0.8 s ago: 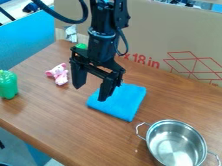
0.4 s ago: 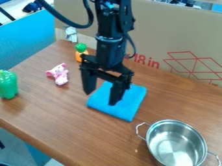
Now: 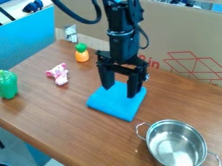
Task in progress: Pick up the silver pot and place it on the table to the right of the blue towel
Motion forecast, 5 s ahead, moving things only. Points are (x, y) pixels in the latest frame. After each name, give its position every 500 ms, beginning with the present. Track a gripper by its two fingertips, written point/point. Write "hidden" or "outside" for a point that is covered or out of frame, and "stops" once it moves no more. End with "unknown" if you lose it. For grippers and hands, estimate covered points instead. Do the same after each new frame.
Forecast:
silver pot: (177, 146) (177, 146) (177, 146) (177, 146) (177, 146) (173, 147) (170, 148) (191, 111) (197, 98) (195, 103) (192, 110)
black robot gripper: (108, 88)/(131, 97) (137, 101)/(152, 116) (148, 106)/(160, 123) (157, 111)/(167, 130) (160, 117)/(170, 136) (158, 123)/(164, 133) (156, 128)/(159, 131) (172, 95)/(175, 97) (178, 85)/(180, 88) (174, 91)/(177, 94) (171, 96)/(177, 100)

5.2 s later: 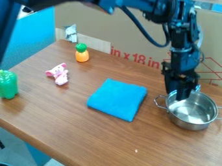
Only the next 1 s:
black robot gripper: (171, 94)/(181, 100) (150, 68)/(167, 79) (87, 71)/(106, 83)

